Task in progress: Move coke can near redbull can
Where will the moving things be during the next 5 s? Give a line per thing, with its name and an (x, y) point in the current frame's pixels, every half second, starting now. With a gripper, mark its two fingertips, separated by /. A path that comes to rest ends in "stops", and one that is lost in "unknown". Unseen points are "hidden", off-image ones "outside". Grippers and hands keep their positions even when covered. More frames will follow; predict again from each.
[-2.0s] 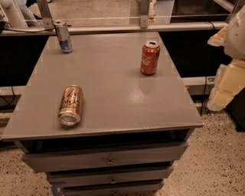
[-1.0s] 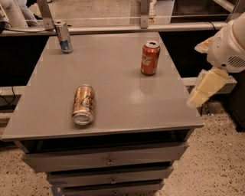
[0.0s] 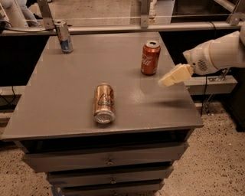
red coke can: (150, 58) (150, 58) (150, 58) (149, 59) (146, 60) (146, 60) (146, 59) (140, 57) (134, 56) (129, 48) (126, 39)
orange LaCroix can: (104, 104) (115, 103) (125, 103) (134, 102) (141, 101) (149, 101) (157, 101) (165, 100) (173, 100) (174, 100) (168, 100)
robot gripper: (160, 83)/(183, 54) (149, 77)/(170, 55) (139, 71)/(155, 51) (136, 68)/(148, 52) (138, 65)/(144, 55) (138, 64)/(144, 54) (138, 64)/(145, 54) (131, 61)/(139, 52) (125, 59)/(133, 50) (120, 52)/(128, 43) (117, 43)/(125, 33)

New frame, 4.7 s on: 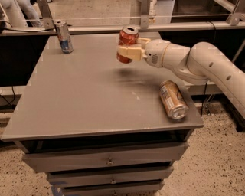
red coke can: (127, 45) (125, 36) (116, 31) (102, 28) (91, 26) (87, 29) (86, 33) (85, 35) (80, 34) (78, 37) (77, 40)
orange LaCroix can: (174, 100) (166, 100) (161, 101) (157, 101) (156, 101) (158, 101) (161, 101) (162, 101) (156, 101) (151, 101) (146, 101)
robot gripper: (118, 49)/(127, 39) (116, 40)/(124, 30) (107, 36)/(114, 26) (95, 33)/(101, 23) (84, 32)/(89, 21) (81, 36)/(84, 25) (81, 39)/(83, 28) (80, 41)/(82, 30) (74, 40)/(77, 30) (73, 43)/(76, 33) (71, 46)/(74, 35)

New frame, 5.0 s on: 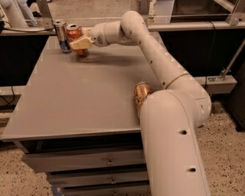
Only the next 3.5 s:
orange LaCroix can: (146, 101) (149, 101) (152, 101) (155, 101) (157, 101) (160, 101) (164, 100) (167, 100)
robot gripper: (71, 46)/(74, 35) (70, 49)/(75, 34) (70, 52)/(76, 33) (71, 54)/(79, 32) (77, 53)/(87, 31) (84, 51)/(97, 30) (94, 49)/(109, 28) (102, 46)/(120, 25)

